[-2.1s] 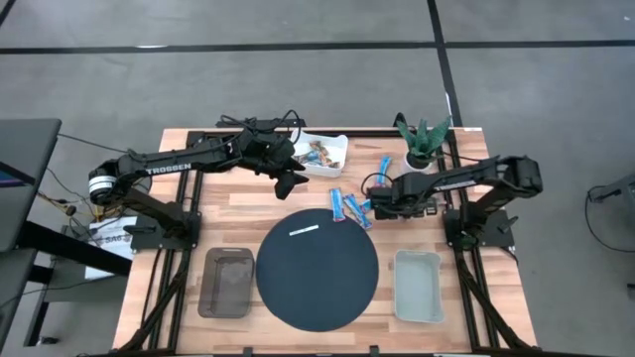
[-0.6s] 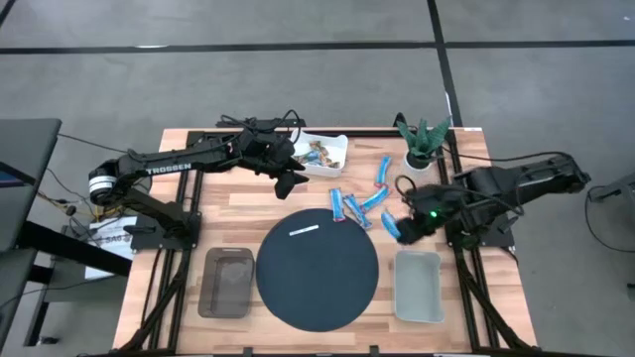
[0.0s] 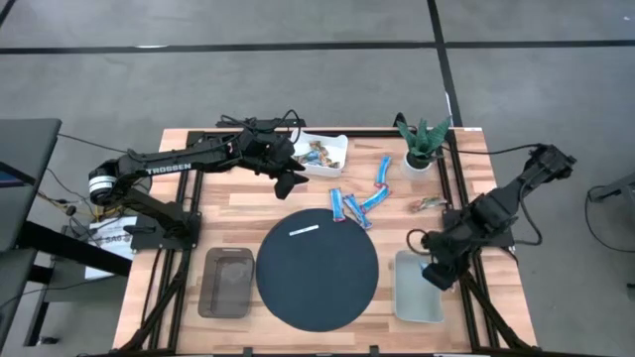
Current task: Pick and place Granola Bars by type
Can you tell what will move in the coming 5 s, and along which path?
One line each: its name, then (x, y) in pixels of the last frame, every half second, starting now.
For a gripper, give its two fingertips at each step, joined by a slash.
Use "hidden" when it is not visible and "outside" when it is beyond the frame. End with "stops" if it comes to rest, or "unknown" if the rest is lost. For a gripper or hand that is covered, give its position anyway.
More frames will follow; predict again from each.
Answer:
blue and brown granola bar: (427, 268) hidden hidden (416, 303) stops
long blue granola bar: (356, 211) (356, 211) (356, 211) (356, 211) (356, 211) (356, 211) (389, 236) (422, 260) (429, 274) (425, 287) (424, 290)
robot's left gripper: (305, 170)/(308, 180) (303, 173)/(306, 183) (303, 173)/(306, 183) (303, 173)/(306, 183) (302, 172)/(306, 182) (302, 172)/(306, 182) (302, 172)/(306, 182) (302, 172)/(305, 182) (302, 172)/(305, 182) (300, 174)/(304, 183) (269, 172)/(277, 181)
robot's right gripper: (444, 287)/(446, 286) (439, 296)/(442, 293) (419, 295)/(426, 283) (371, 236)/(382, 227) (357, 223)/(369, 216) (361, 219)/(364, 217) (364, 222)/(364, 222) (431, 266)/(431, 266) (437, 282)/(438, 282) (416, 278)/(424, 268) (366, 238)/(372, 226)

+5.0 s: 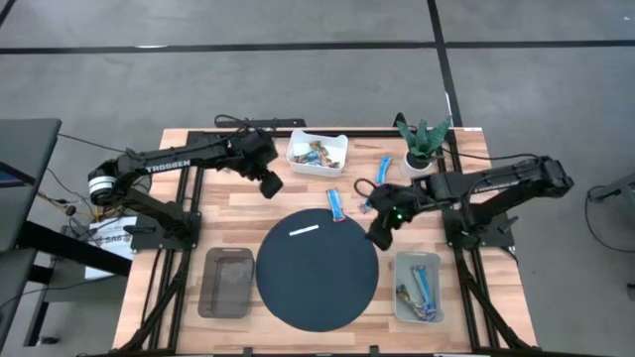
blue and silver granola bar: hidden (235, 159) (235, 159) (235, 158) (235, 157) (235, 157) (235, 157) (235, 156) (235, 156) (236, 154) (241, 147)
robot's left gripper: (269, 172)/(277, 181) (229, 160)/(239, 167) (229, 165)/(238, 172) (224, 157)/(233, 163) (229, 153)/(235, 159) (232, 155)/(237, 160) (231, 153)/(239, 160) (232, 152)/(240, 158) (232, 153)/(239, 159) (234, 158)/(238, 162) (235, 151)/(237, 152)
robot's right gripper: (366, 238)/(372, 226) (357, 223)/(363, 211) (354, 222)/(361, 211) (352, 221)/(359, 211) (350, 220)/(356, 210) (347, 217)/(353, 207) stops

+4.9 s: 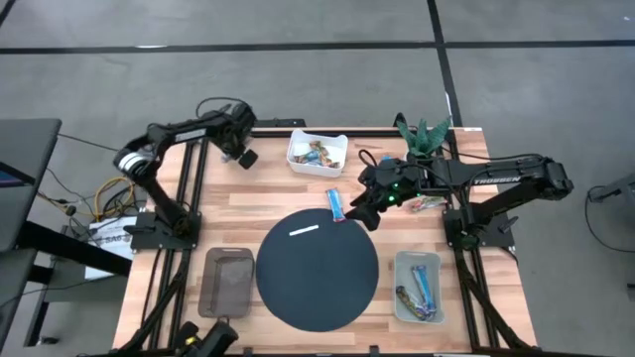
blue and silver granola bar: (237, 149) (256, 141) (283, 151) (307, 172) (315, 177) (316, 178) (326, 184) (366, 212) (386, 245) (407, 278) (410, 285)
robot's left gripper: (233, 154)/(235, 155) (256, 147)/(258, 148) (284, 154)/(284, 154) (308, 178)/(308, 179) (316, 184)/(316, 185) (316, 184)/(316, 185) (315, 178)/(314, 183) (282, 156)/(284, 164) (256, 151)/(262, 159) (256, 152)/(262, 160) (275, 170)/(281, 178)
robot's right gripper: (345, 216)/(351, 206) (335, 186)/(342, 177) (328, 160)/(333, 153) (324, 171)/(327, 161) (317, 176)/(317, 165) (317, 169)/(317, 167) (321, 170)/(321, 168) (373, 214)/(373, 213) (418, 258)/(419, 257) (416, 274)/(421, 270) (396, 253)/(409, 243)

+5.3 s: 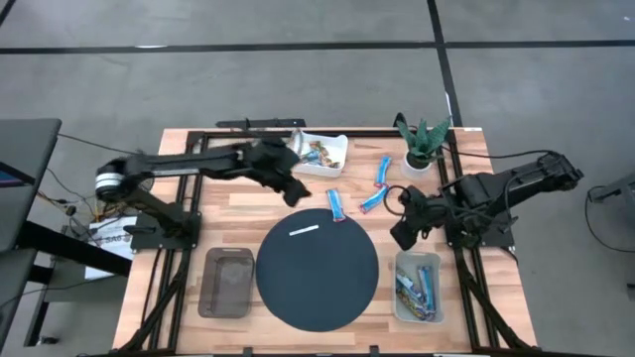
blue bar with red ends: (335, 204) (335, 204) (335, 204) (335, 204) (335, 204) (335, 206) (326, 203) (315, 200) (304, 196) (276, 221) (244, 253)
robot's left gripper: (304, 187)/(310, 194) (326, 190)/(335, 195) (325, 197)/(335, 200) (324, 194)/(336, 196) (329, 198)/(341, 199) (329, 206)/(340, 206) (330, 207)/(336, 207) (337, 203)/(338, 204) (315, 193)/(316, 193) (261, 236)/(262, 236) (225, 259)/(226, 259)
robot's right gripper: (394, 234)/(404, 224) (401, 225)/(411, 214) (400, 221)/(408, 208) (399, 219)/(408, 206) (395, 218)/(403, 204) stops

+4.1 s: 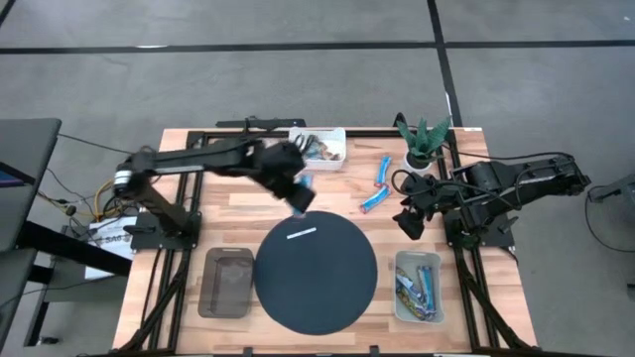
blue bar with red ends: (302, 195) (269, 228) (237, 260) (224, 278) (224, 286) (224, 295) stops
brown and green granola bar: hidden hidden hidden hidden hidden (428, 203) (426, 202) (423, 201) (420, 200) (408, 200) (392, 199)
robot's left gripper: (304, 200)/(305, 200) (254, 245)/(254, 246) (223, 263)/(224, 263) (218, 270)/(221, 273) (230, 248)/(239, 255) (238, 197)/(246, 204) (240, 194)/(247, 202) stops
robot's right gripper: (394, 218)/(401, 204) (393, 218)/(400, 205) (393, 218)/(400, 205) (393, 219)/(400, 205) (396, 216)/(403, 201) (406, 206)/(415, 192) (417, 209)/(425, 196) (420, 215)/(425, 201) (412, 212)/(416, 201) (402, 204)/(402, 203) (370, 191)/(370, 191)

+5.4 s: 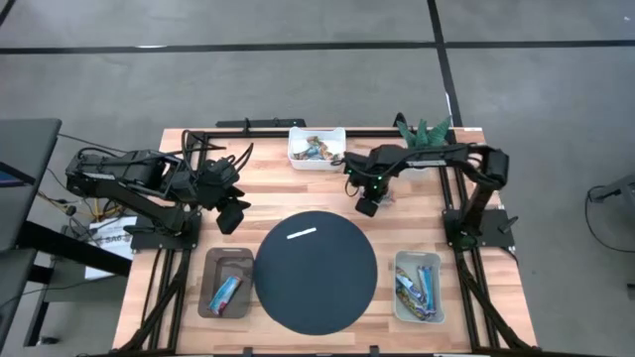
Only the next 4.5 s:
brown and green granola bar: (379, 198) (377, 198) (376, 198) (376, 196) (377, 195) (372, 198) (333, 188) (296, 175) (292, 168) (292, 168)
robot's left gripper: (244, 195)/(249, 204) (244, 195)/(249, 205) (244, 194)/(249, 204) (244, 193)/(249, 203) (244, 193)/(249, 203) (244, 191)/(250, 201) (241, 188)/(248, 197) (264, 165)/(271, 173) (287, 156)/(294, 164) (289, 156)/(292, 159)
robot's right gripper: (372, 200)/(372, 200) (371, 201)/(371, 201) (369, 206)/(372, 198) (366, 197)/(371, 185) (374, 202)/(378, 193) (372, 201)/(372, 200) (330, 187)/(330, 187) (297, 174)/(297, 174) (292, 169)/(292, 168) (291, 168)/(291, 168)

